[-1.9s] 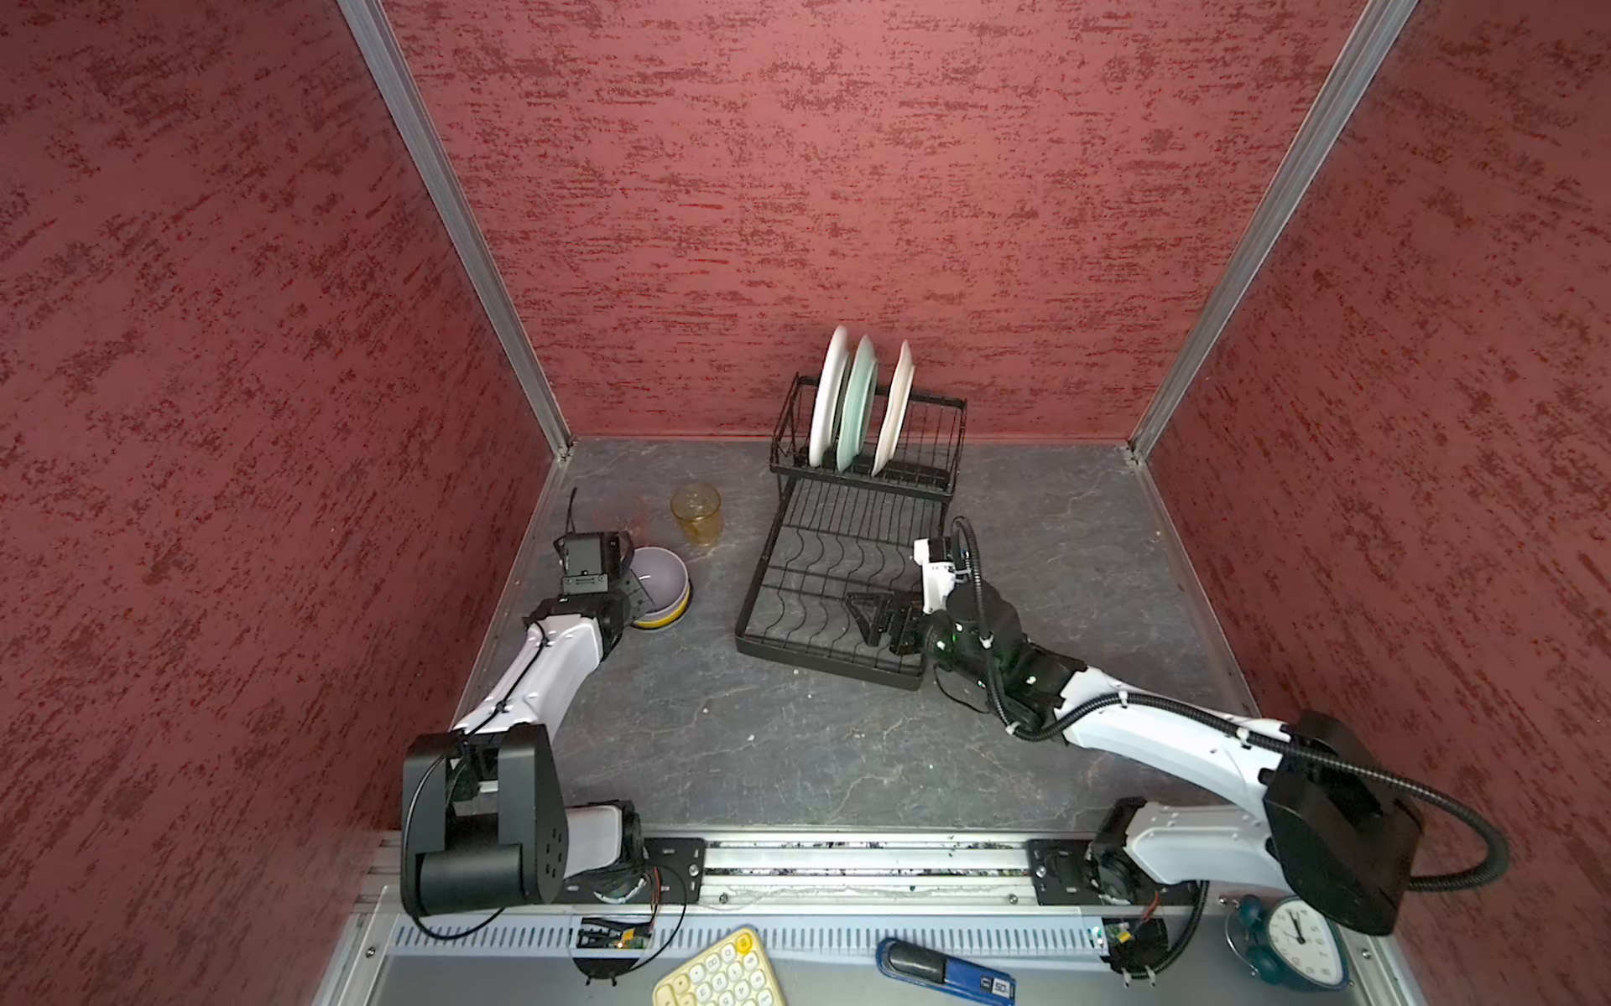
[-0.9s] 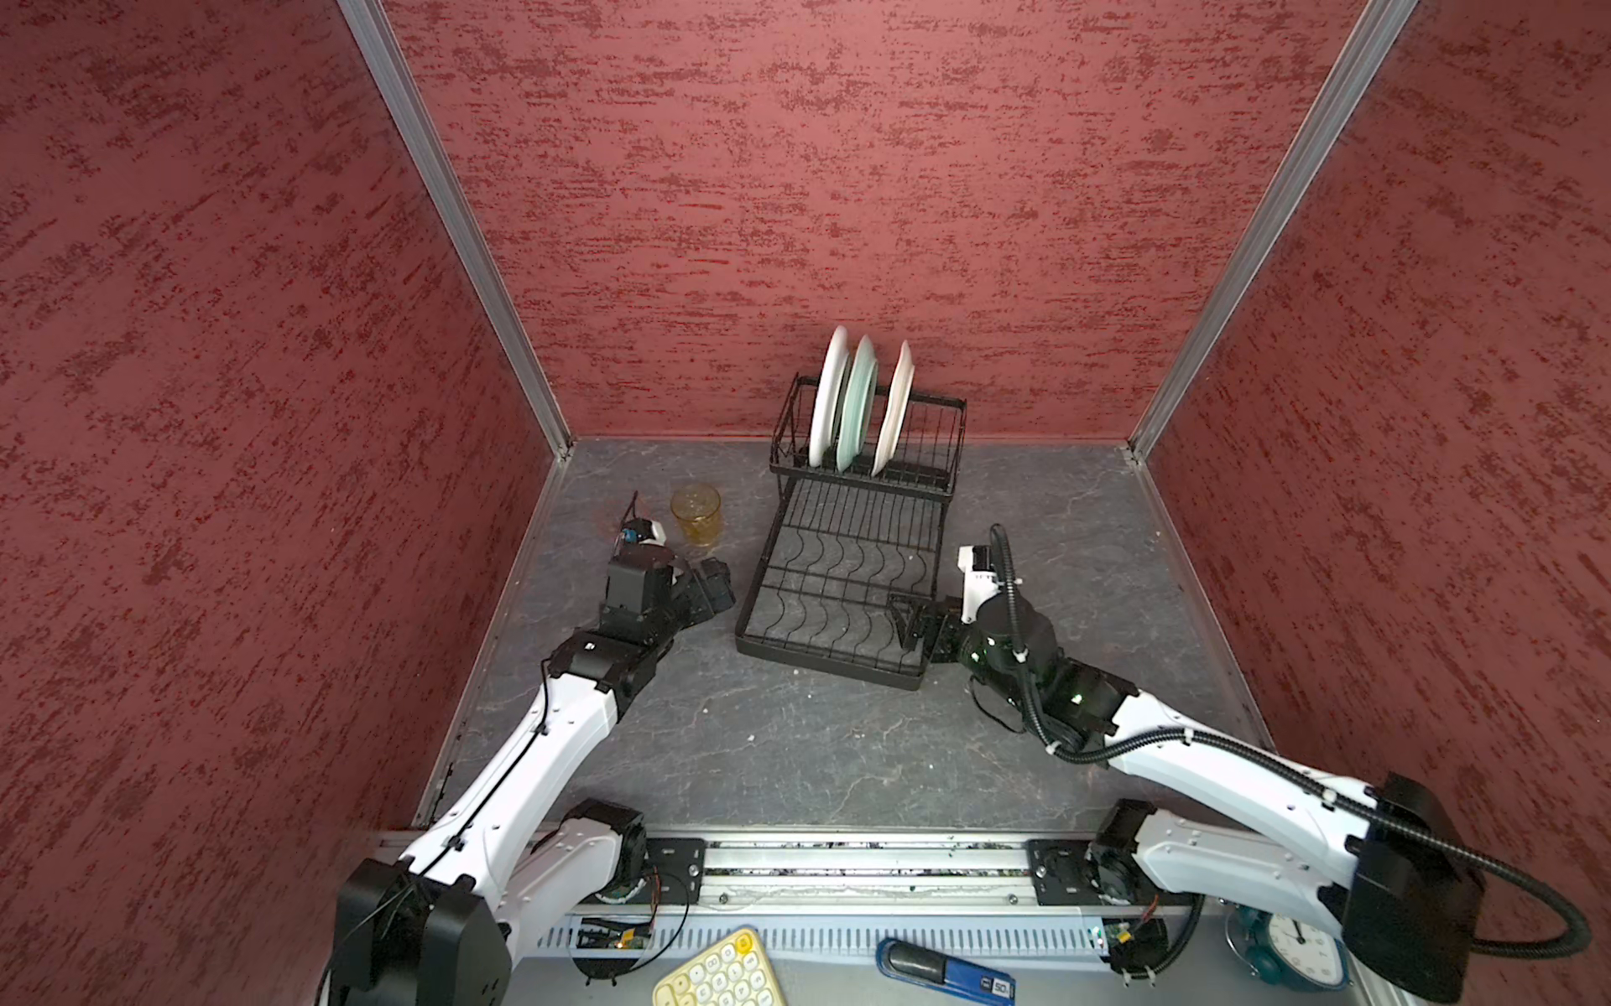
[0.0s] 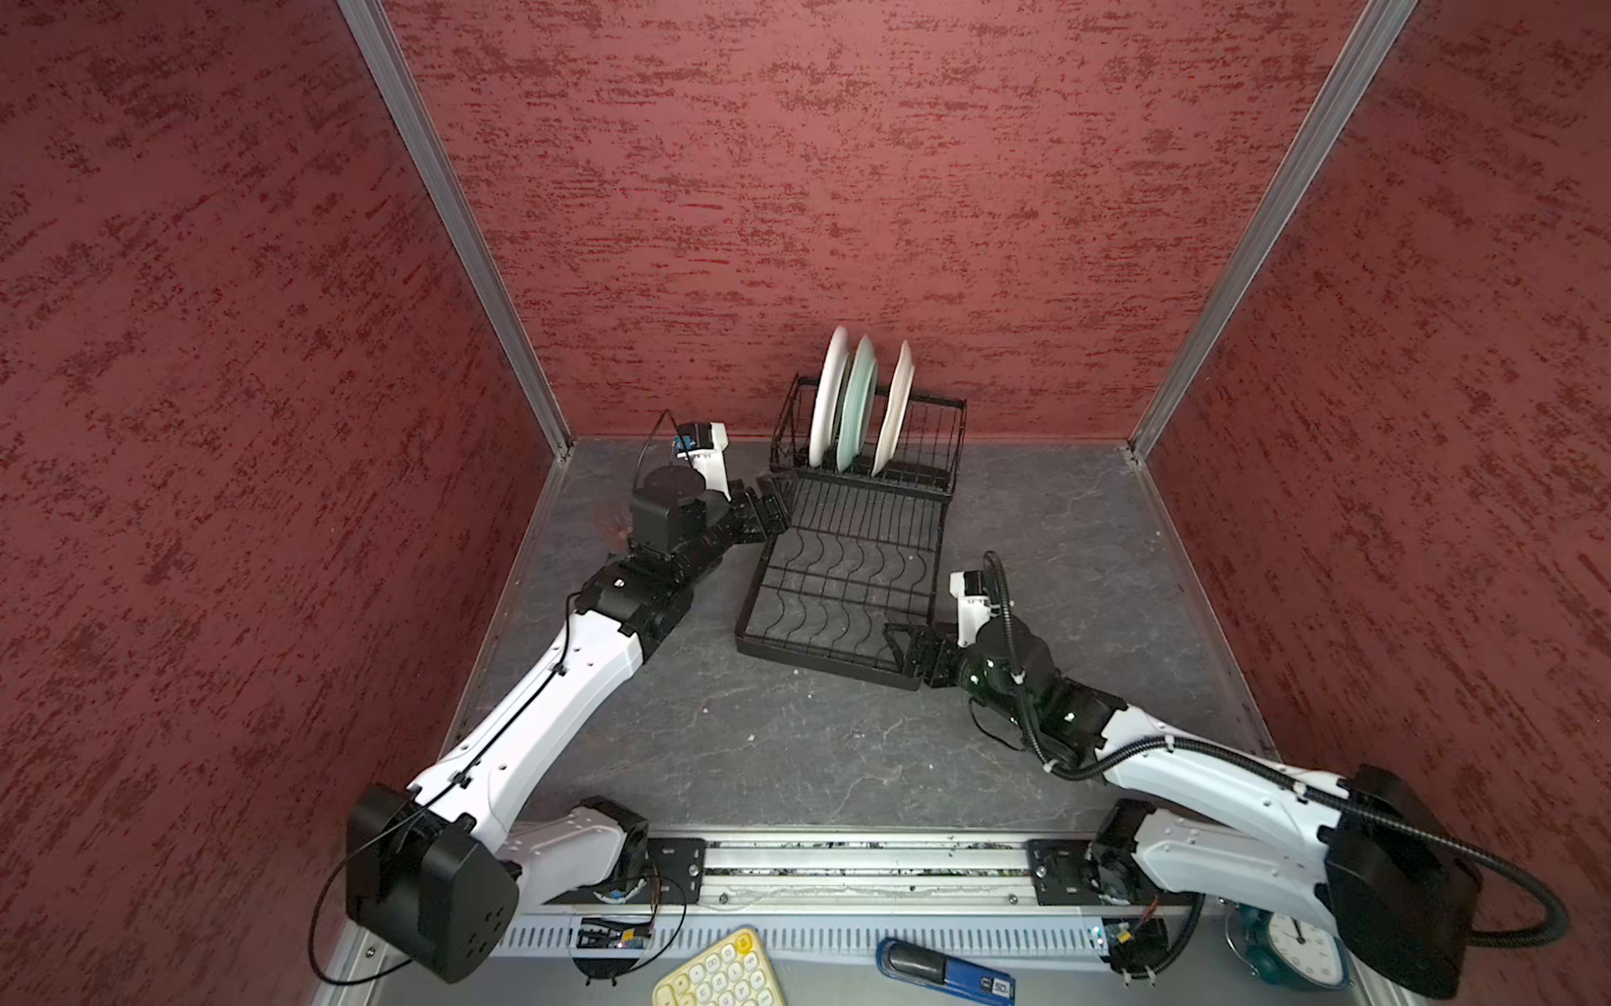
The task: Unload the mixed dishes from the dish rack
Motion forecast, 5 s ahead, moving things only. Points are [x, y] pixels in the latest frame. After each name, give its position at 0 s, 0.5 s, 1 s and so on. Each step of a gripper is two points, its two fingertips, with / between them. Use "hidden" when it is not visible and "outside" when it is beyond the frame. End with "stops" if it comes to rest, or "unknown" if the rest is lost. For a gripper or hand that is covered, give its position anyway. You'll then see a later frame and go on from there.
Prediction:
robot's left gripper: [743, 483]/[794, 477] [771, 442]/[810, 439] [791, 437]/[822, 436] [808, 425]/[833, 425] [816, 414]/[835, 415] [828, 401]/[840, 403] [827, 395]/[835, 396] stops
robot's right gripper: [886, 628]/[934, 628] [895, 635]/[940, 634] [901, 636]/[945, 636] [910, 636]/[954, 638] [913, 638]/[959, 642] stops

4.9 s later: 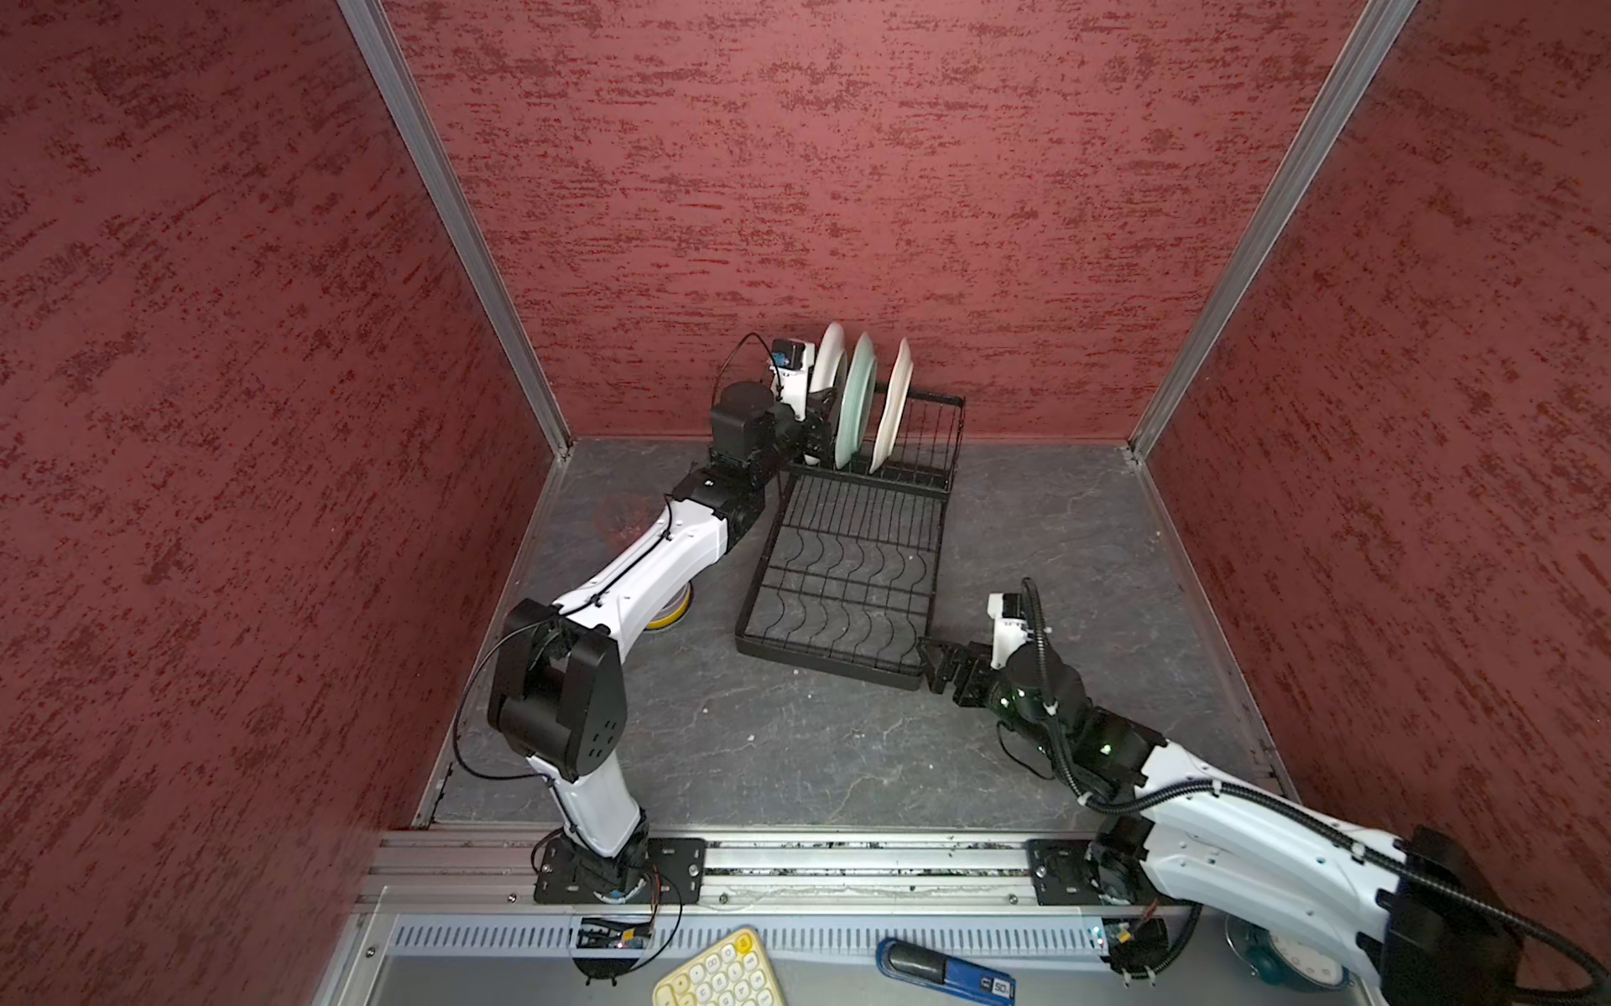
white plate with watermelon pattern: [823, 392] [823, 384] [812, 377] [789, 392] [780, 442] [788, 519] [805, 575] [827, 596] [853, 605] [868, 613] [882, 620]
robot's left gripper: [824, 387]/[831, 389] [825, 372]/[832, 374] [817, 363]/[824, 366] [782, 380]/[790, 382] [779, 447]/[787, 451] [786, 541]/[794, 545] [812, 591]/[820, 596] [843, 613]/[850, 619] [880, 625]/[886, 632] [901, 637]/[906, 645] [915, 645]/[919, 652]
robot's right gripper: [919, 642]/[968, 648] [917, 637]/[966, 642] [917, 635]/[966, 641] [912, 619]/[961, 625] [911, 614]/[959, 621] [906, 614]/[949, 624] [901, 579]/[934, 599] [915, 557]/[940, 584] [895, 569]/[924, 598] [895, 578]/[915, 597] [902, 588]/[917, 605]

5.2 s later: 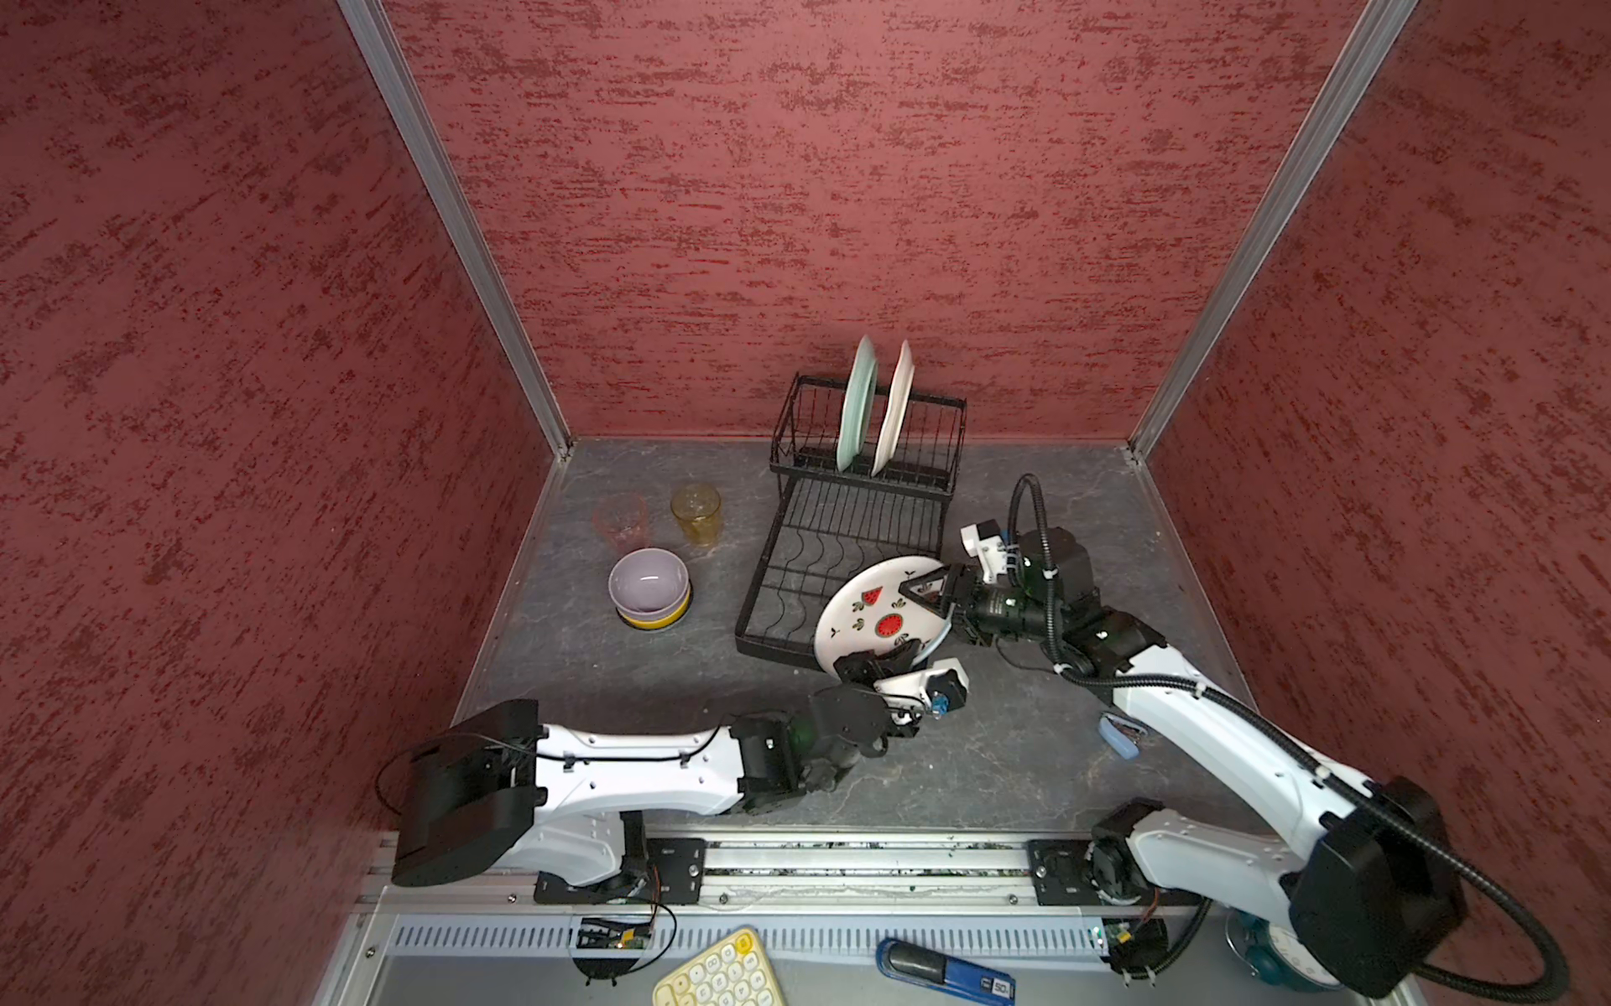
white plate with watermelon pattern: [883, 616] [878, 619] [876, 616] [906, 615] [936, 614] [972, 626] [1040, 596] [1030, 614] stops
robot's left gripper: [918, 643]/[922, 650] [923, 653]/[926, 660] [913, 632]/[931, 666] [896, 612]/[939, 674] [900, 616]/[946, 680] [858, 592]/[916, 645] [816, 574]/[882, 615] stops
robot's right gripper: [899, 589]/[914, 606] [907, 612]/[911, 617] [907, 606]/[910, 612] [919, 604]/[922, 609] [965, 613]/[968, 618] [999, 626]/[1004, 632] [1063, 602]/[1067, 609] [1056, 618]/[1061, 625] [1053, 608]/[1057, 615] [1054, 610]/[1061, 619] [1049, 617]/[1078, 648]

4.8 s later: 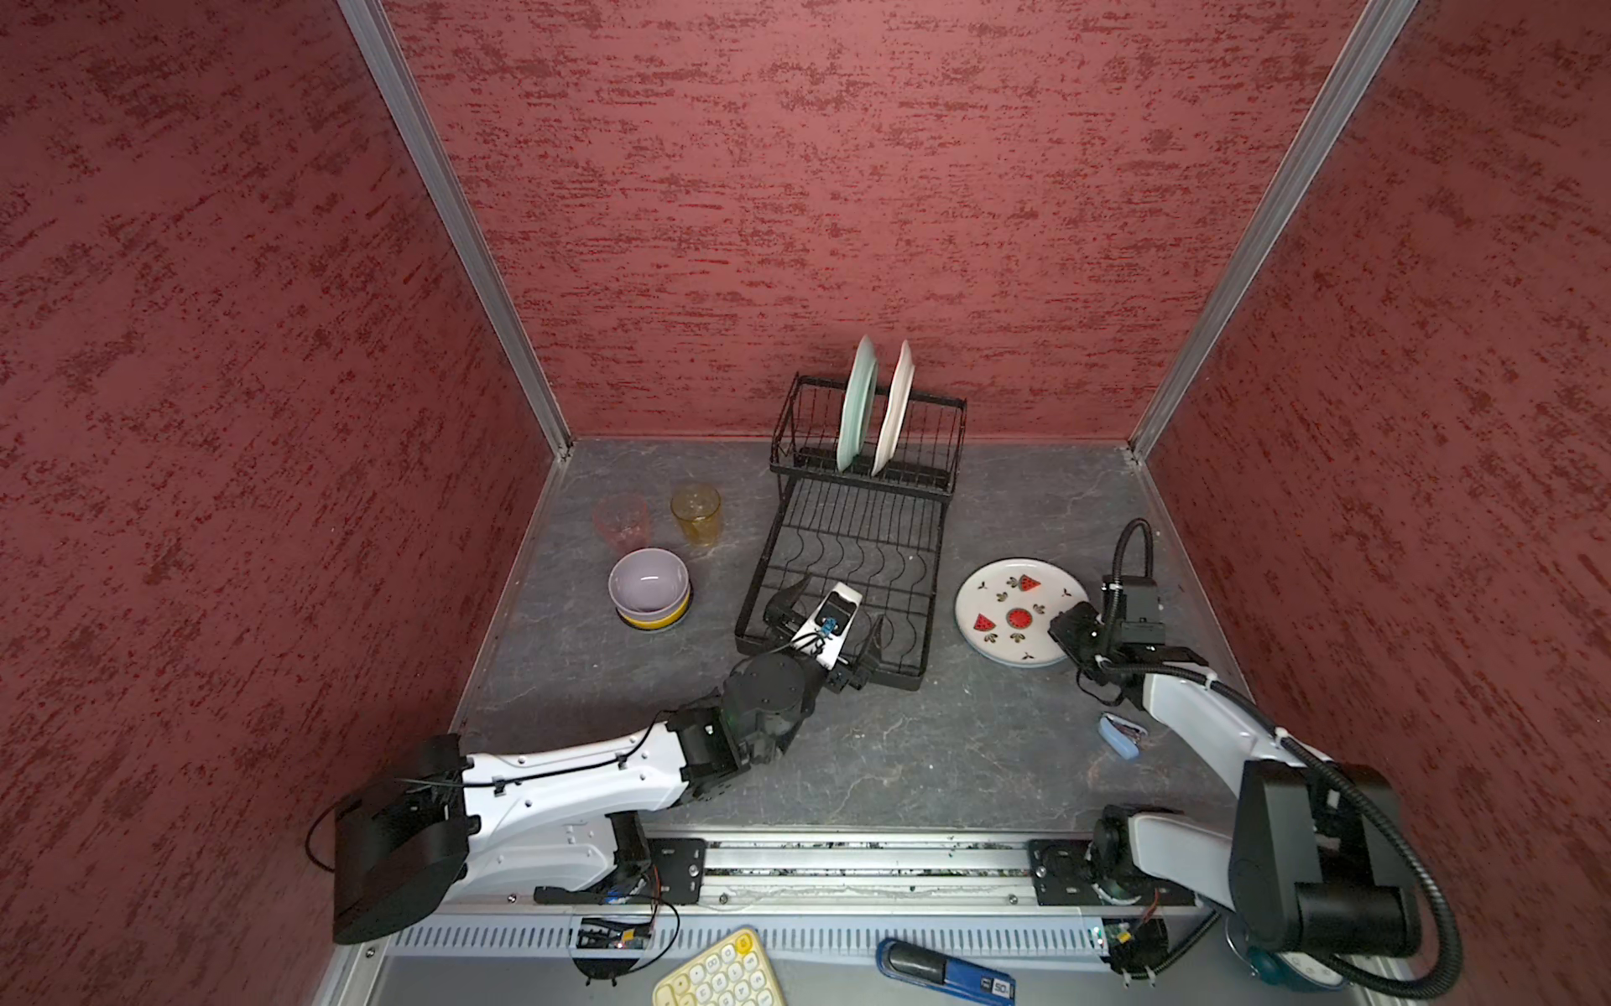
robot's left gripper: [814, 576]/[879, 616] [812, 577]/[877, 617] [816, 561]/[884, 599] [800, 504]/[875, 522] [780, 444]/[847, 452] [816, 417]/[855, 426] [839, 409]/[862, 415] [857, 409]/[874, 416] stops
robot's right gripper: [1053, 620]/[1072, 641] [1048, 610]/[1091, 653] [1054, 589]/[1103, 626] [1036, 580]/[1077, 609] [1026, 604]/[1063, 631] [1028, 606]/[1064, 633] [1028, 612]/[1064, 640] stops

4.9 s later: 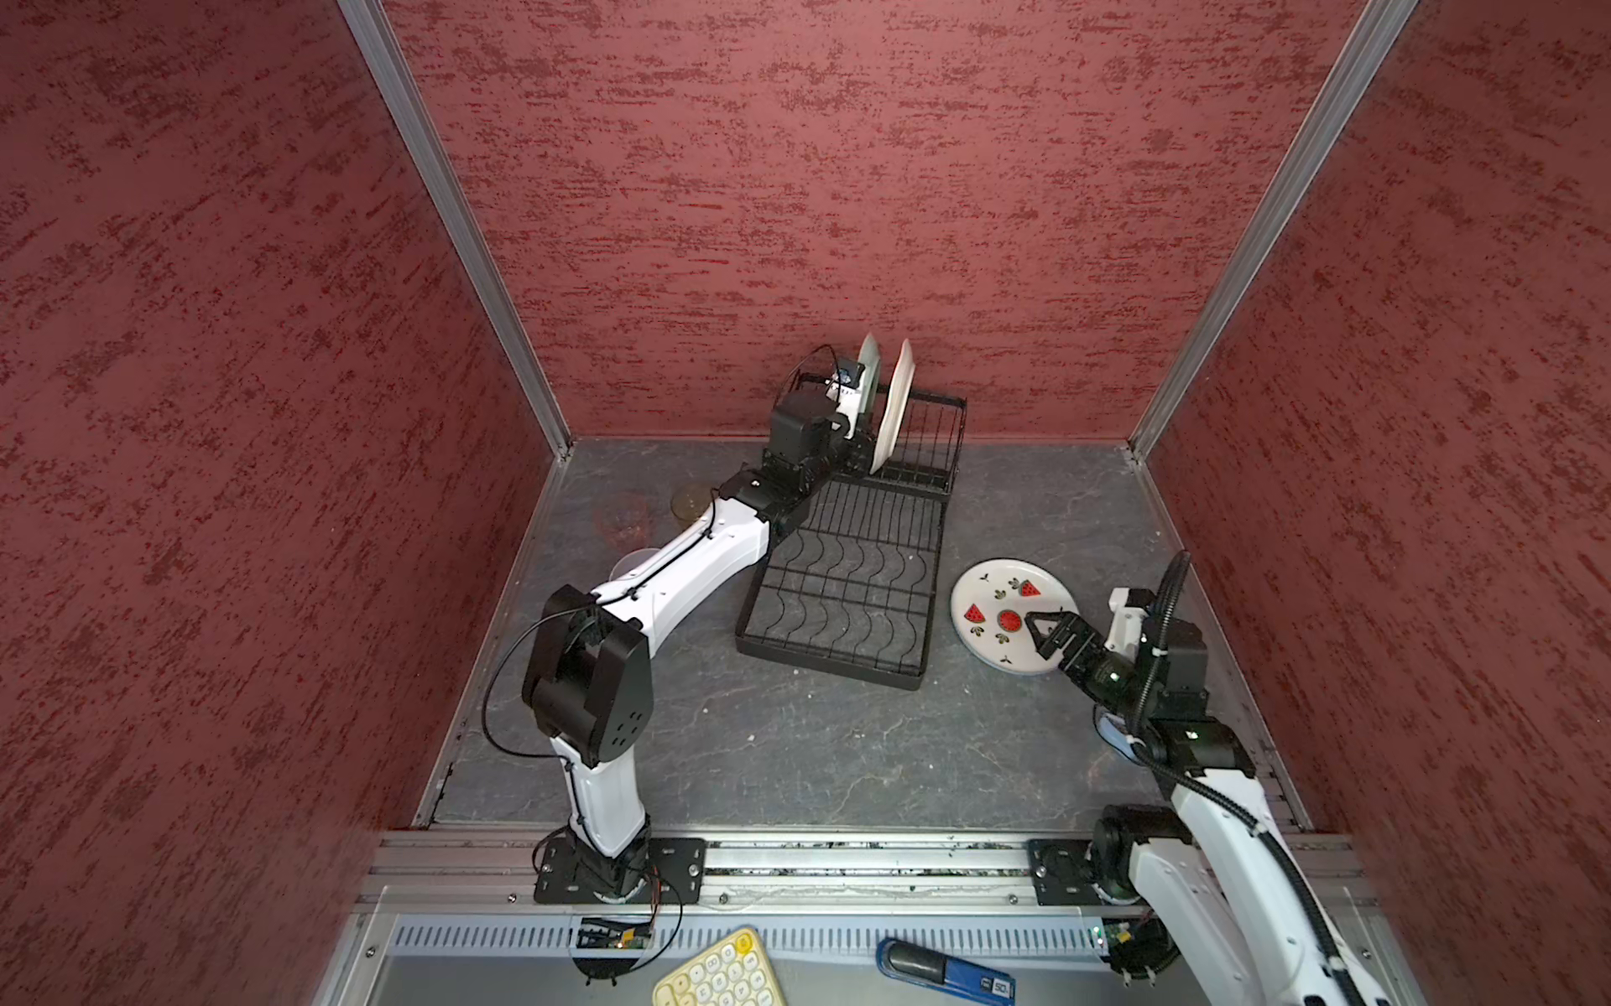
pale green plate: [858, 400] [861, 394] [863, 388] [883, 395] [907, 404] [949, 472] [955, 558] [930, 594] [951, 611] [991, 620] [1013, 612]
robot's left gripper: [858, 410]/[868, 414] [856, 413]/[867, 417] [860, 408]/[870, 413] [849, 393]/[859, 398] [858, 409]/[870, 416] [954, 520]/[964, 531] [947, 613]/[956, 625] [916, 626]/[924, 636] [950, 648]/[956, 659] [992, 648]/[996, 659] [1015, 640]/[1018, 650]
robot's right gripper: [1027, 617]/[1064, 649] [1025, 617]/[1062, 650] [1025, 617]/[1062, 650] [1025, 617]/[1062, 650] [1027, 614]/[1062, 645] [1027, 609]/[1059, 638] [1030, 594]/[1061, 622] [1032, 587]/[1059, 614] [1033, 590]/[1061, 621] [1031, 591]/[1056, 626] [1031, 599]/[1046, 625]

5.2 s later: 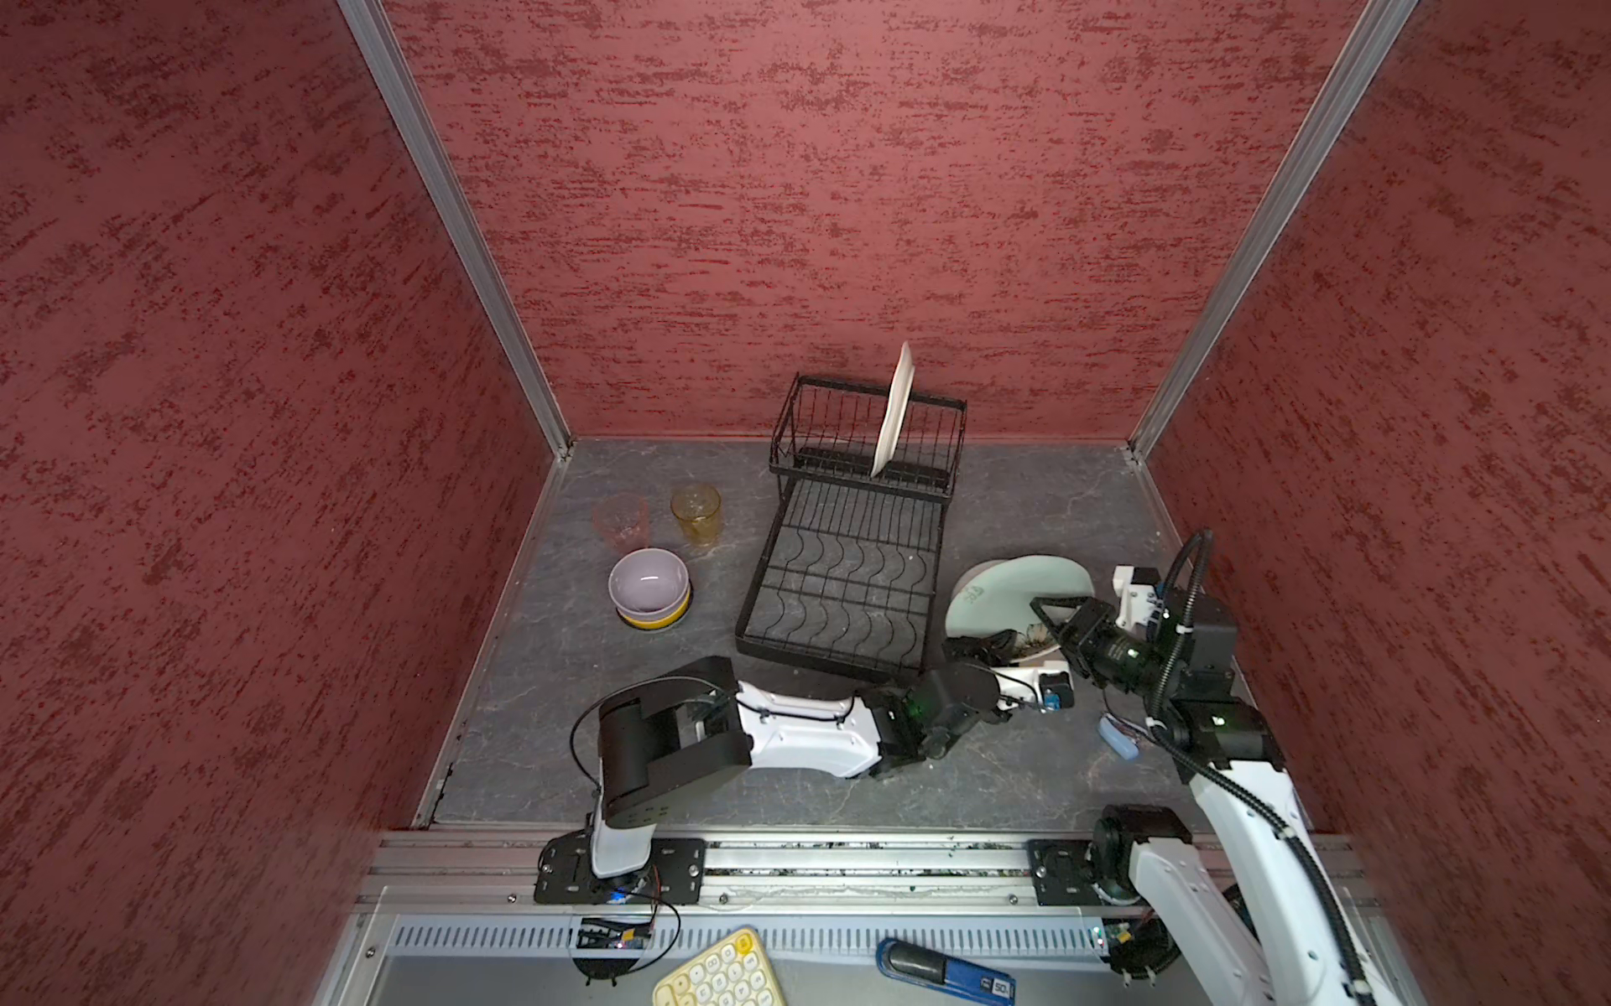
robot's left gripper: [1014, 632]/[1016, 642] [1006, 606]/[1024, 657] [977, 591]/[1013, 655] [903, 564]/[964, 621] [852, 561]/[921, 610] [812, 562]/[882, 600] [813, 560]/[883, 594] [835, 506]/[906, 530] [824, 458]/[891, 471] [861, 448]/[908, 458] [876, 431]/[906, 440]
robot's right gripper: [1032, 602]/[1042, 620] [1035, 621]/[1038, 628] [1038, 607]/[1041, 614] [1065, 607]/[1069, 614] [1050, 621]/[1056, 633] [1039, 601]/[1067, 647] [1048, 581]/[1085, 623] [1026, 590]/[1060, 616] [1019, 606]/[1050, 625] [1015, 614]/[1046, 635] [1017, 617]/[1050, 640]

